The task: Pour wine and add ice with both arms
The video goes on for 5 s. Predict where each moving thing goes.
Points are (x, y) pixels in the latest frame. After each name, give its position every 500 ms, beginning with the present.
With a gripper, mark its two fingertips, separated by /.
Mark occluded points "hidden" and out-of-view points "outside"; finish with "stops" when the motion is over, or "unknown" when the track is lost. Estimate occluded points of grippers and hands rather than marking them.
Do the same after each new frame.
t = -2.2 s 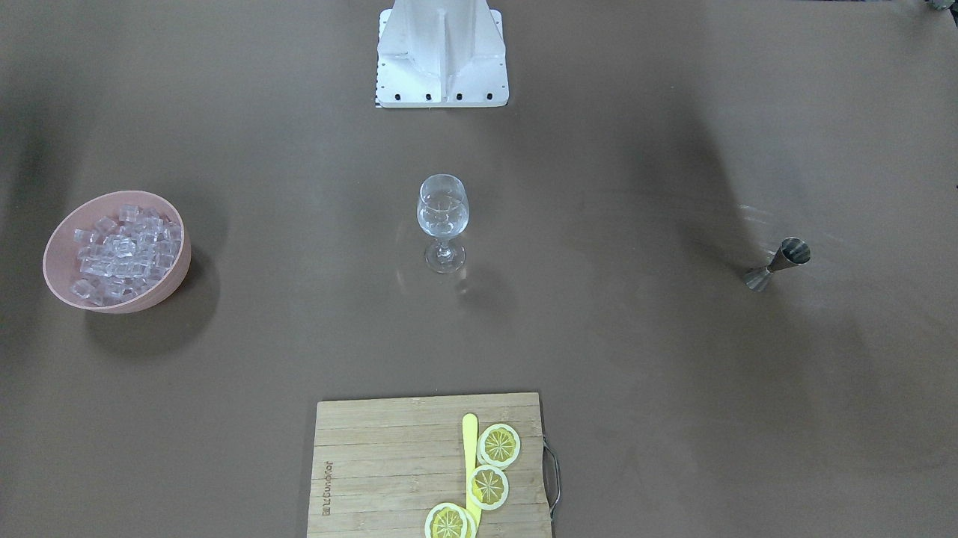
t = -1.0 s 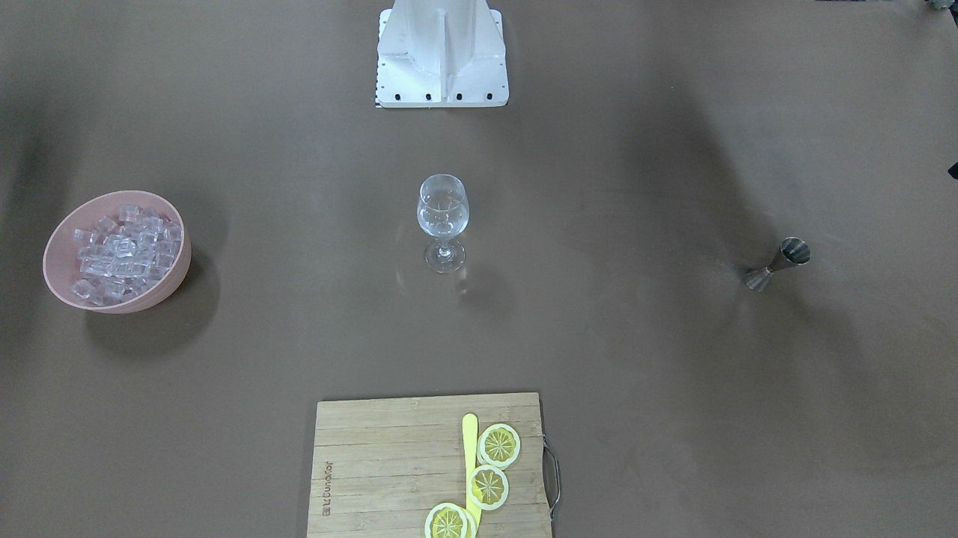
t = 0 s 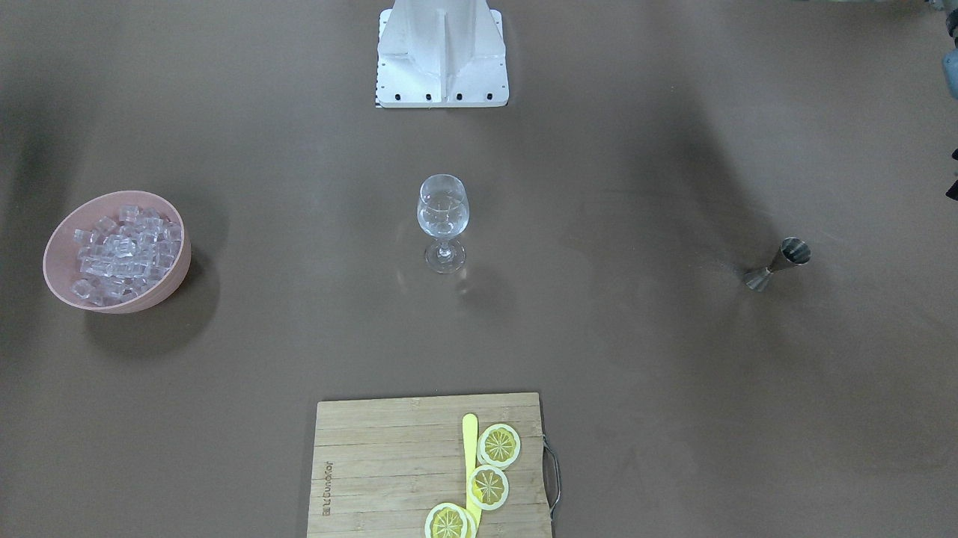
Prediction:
robot's left gripper: outside/(952, 200) outside/(910, 210) (941, 243)/(880, 214) (931, 251)/(874, 227) (864, 236)/(824, 210) (838, 240)/(797, 214) (810, 246)/(767, 221) (811, 259)/(762, 236) (820, 268)/(767, 249) (789, 267)/(739, 246) (790, 272)/(739, 252)

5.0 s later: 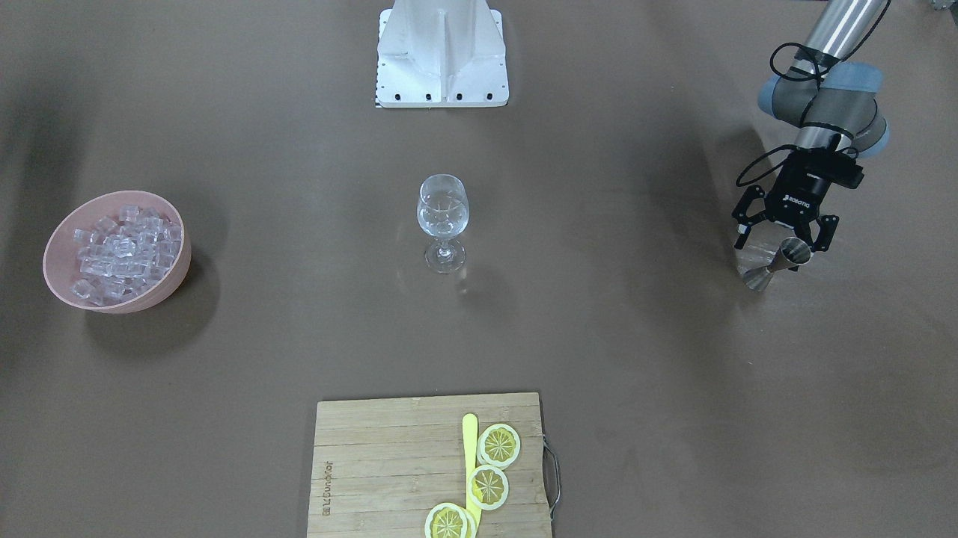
steel jigger: (777, 265) (777, 265) (776, 264) (775, 262) (772, 260) (766, 255) (753, 235) (739, 216) (710, 200) (636, 191) (562, 183)
robot's left gripper: (790, 272)/(739, 252) (792, 277)/(741, 259) (789, 280)/(739, 262) (781, 281)/(742, 267) (769, 278)/(752, 272) (760, 274)/(748, 268) (726, 254)/(715, 247) (738, 237)/(727, 230) (698, 221)/(688, 213) (606, 223)/(597, 214) (542, 212)/(534, 203)

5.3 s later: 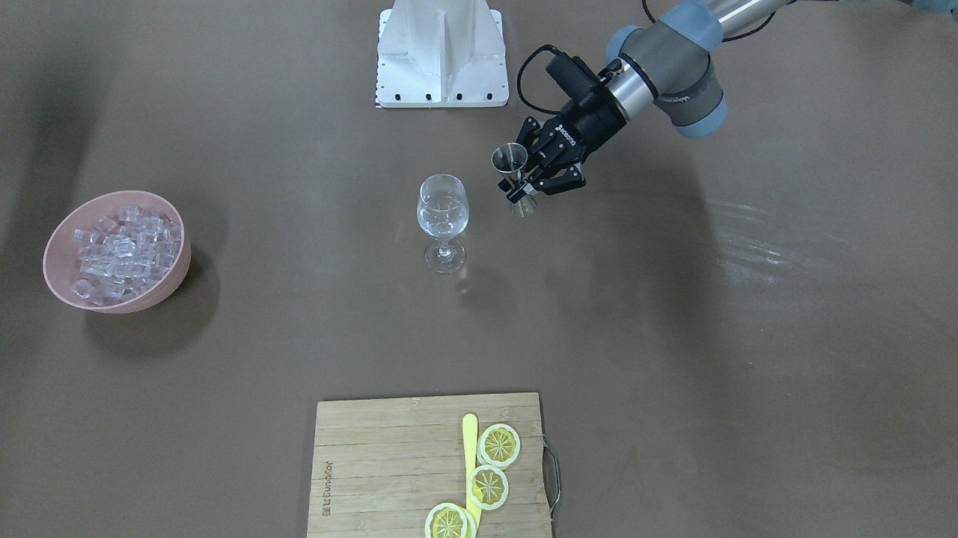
steel jigger: (516, 178) (494, 180) (478, 184) (478, 193) (480, 202) (483, 209) (486, 215) (489, 218) (489, 220) (488, 219) (477, 204)
robot's left gripper: (507, 201)/(501, 192) (481, 202)/(476, 196) (471, 204)/(466, 199) (465, 208)/(462, 205) (475, 221)/(472, 219) (479, 229)/(477, 228) (481, 234)/(479, 233) (485, 237)/(484, 238) (485, 243)/(486, 244) (483, 240)/(484, 242) (469, 222)/(471, 223)

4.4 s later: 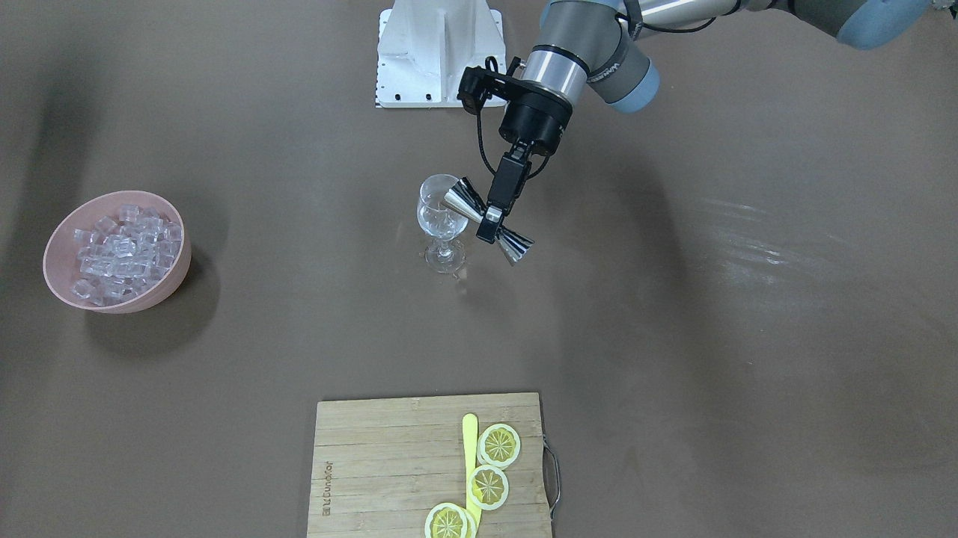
steel jigger: (489, 221) (478, 206) (491, 198) (524, 197) (556, 196) (636, 202) (737, 212) (777, 242) (815, 273) (821, 298) (810, 321)
robot's left gripper: (483, 242)/(485, 243) (470, 223)/(471, 225) (464, 203)/(465, 205) (476, 195)/(470, 194) (538, 215)/(526, 209) (638, 240)/(624, 234) (728, 237)/(714, 232) (790, 250)/(777, 246) (825, 289)/(811, 287) (815, 329)/(801, 327) (801, 351)/(788, 350)

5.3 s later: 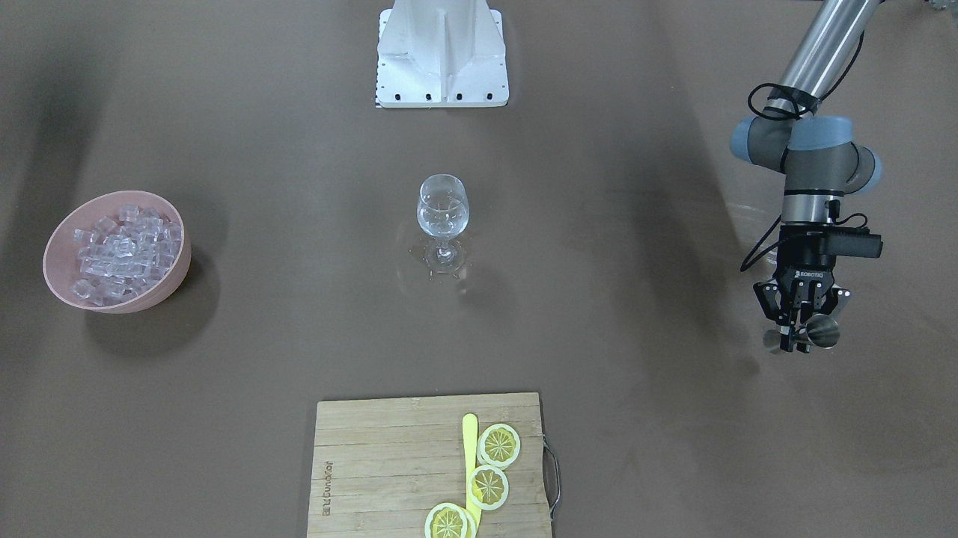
robot's left gripper: (801, 355)/(787, 355) (800, 357)/(786, 357) (798, 357)/(784, 357) (794, 356)/(781, 356) (803, 354)/(771, 352) (817, 342)/(762, 337) (821, 293)/(769, 282) (872, 265)/(827, 251) (900, 255)/(858, 244) (901, 261)/(861, 254) (932, 268)/(885, 263)
robot's right gripper: outside outside outside outside outside outside outside outside (35, 206)/outside (119, 216)/(55, 229) (137, 232)/(75, 245)

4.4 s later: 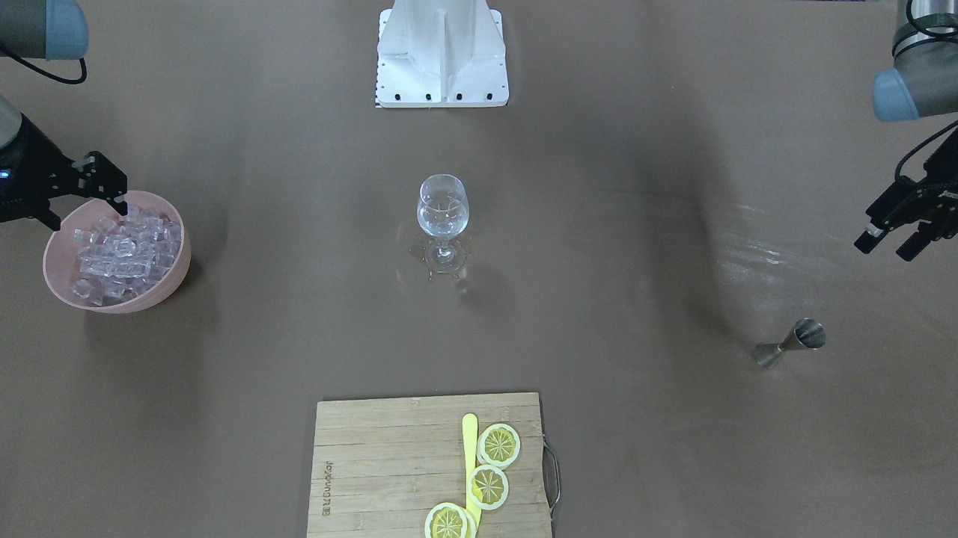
clear ice cube: (156, 235) (156, 235) (156, 235) (158, 233) (175, 225) (192, 216) (232, 207) (335, 200) (438, 193) (442, 200) (443, 207)
robot's left gripper: (902, 259)/(862, 252) (925, 268)/(880, 264) outside/(942, 245) outside outside outside outside outside outside outside outside
robot's right gripper: (115, 214)/(51, 228) (136, 231)/(74, 244) (145, 236)/(85, 249) (144, 244)/(93, 255) (130, 249)/(112, 253) (132, 236)/(113, 240) (248, 206)/(228, 211) (398, 185)/(379, 188) (452, 200)/(433, 202) (457, 198)/(431, 200) (440, 199)/(373, 205)

